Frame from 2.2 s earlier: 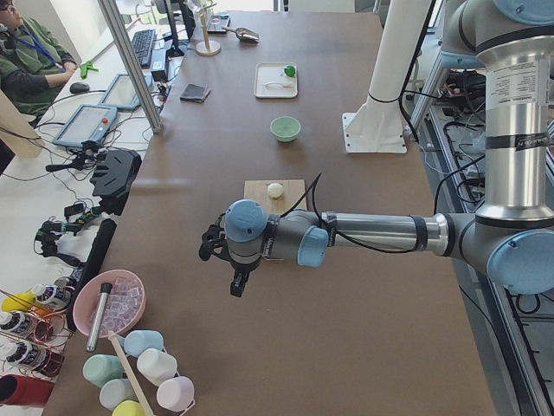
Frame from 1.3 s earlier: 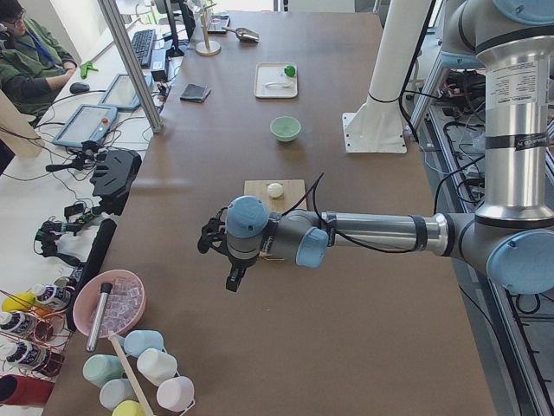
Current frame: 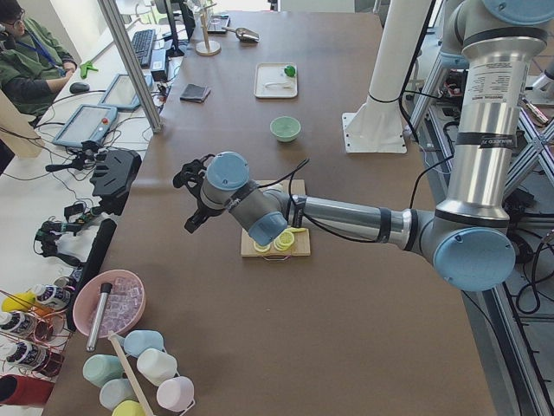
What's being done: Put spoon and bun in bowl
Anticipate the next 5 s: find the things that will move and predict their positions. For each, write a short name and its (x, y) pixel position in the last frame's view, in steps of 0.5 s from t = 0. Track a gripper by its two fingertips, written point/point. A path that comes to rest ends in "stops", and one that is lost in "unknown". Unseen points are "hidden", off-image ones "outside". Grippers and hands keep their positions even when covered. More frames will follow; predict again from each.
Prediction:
white bun: hidden hidden hidden hidden (275, 189) (275, 180) (276, 158) (277, 137) (279, 126) (282, 130) hidden
left gripper: (190, 233)/(187, 228) (217, 203)/(214, 199) (239, 199)/(236, 194) (260, 197)/(258, 191) (271, 197)/(269, 190) (272, 188)/(270, 182) (275, 166)/(272, 161) (278, 145)/(275, 139) (282, 131)/(279, 126) (288, 129)/(285, 124) (265, 144)/(262, 140)
right gripper: outside (268, 30)/(268, 28) (269, 38)/(269, 35) (270, 47)/(270, 44) (271, 51)/(271, 48) (271, 51)/(271, 48) (271, 51)/(271, 48) (270, 51)/(270, 48) (270, 51)/(270, 48) (269, 51)/(269, 48) (269, 62)/(269, 59)

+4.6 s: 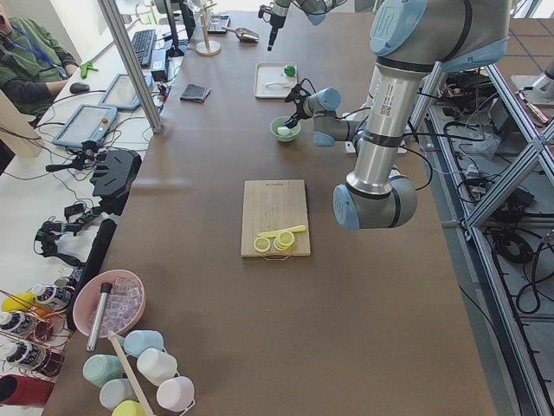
white spoon: (280, 84) (280, 84) (280, 84) (280, 84) (279, 84) (278, 85) (276, 85) (276, 89) (281, 103) (285, 117) (287, 123)
left gripper: (289, 128)/(286, 124) (260, 148)/(257, 144) (239, 174)/(237, 170) (228, 196)/(225, 192) stops
right gripper: (269, 51)/(269, 48) (269, 65)/(269, 61) (271, 77)/(271, 73) (273, 85)/(273, 82) (273, 86)/(273, 82) (271, 86)/(271, 83) (268, 86)/(268, 83) (268, 90)/(268, 86) (272, 102)/(271, 99) (277, 114)/(275, 111) (278, 119)/(276, 116)

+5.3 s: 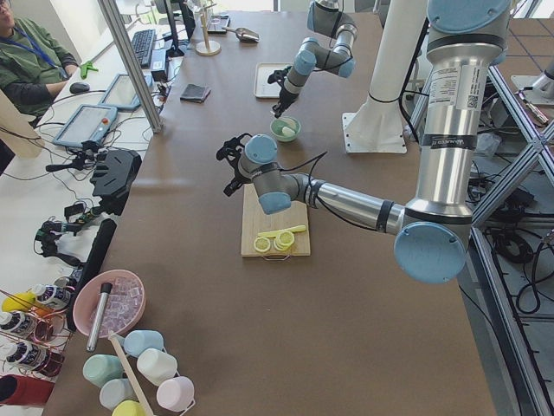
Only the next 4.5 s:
left gripper: (228, 197)/(225, 192) (228, 197)/(225, 192) (228, 228)/(226, 223) (229, 261)/(227, 256) (235, 279)/(236, 274) (243, 291)/(248, 287) stops
right gripper: (277, 119)/(274, 114) (272, 116)/(270, 113) (265, 86)/(264, 83) (258, 54)/(257, 51) (263, 35)/(262, 32) (271, 20)/(271, 17) (279, 15)/(279, 12) (286, 12)/(286, 10) stops

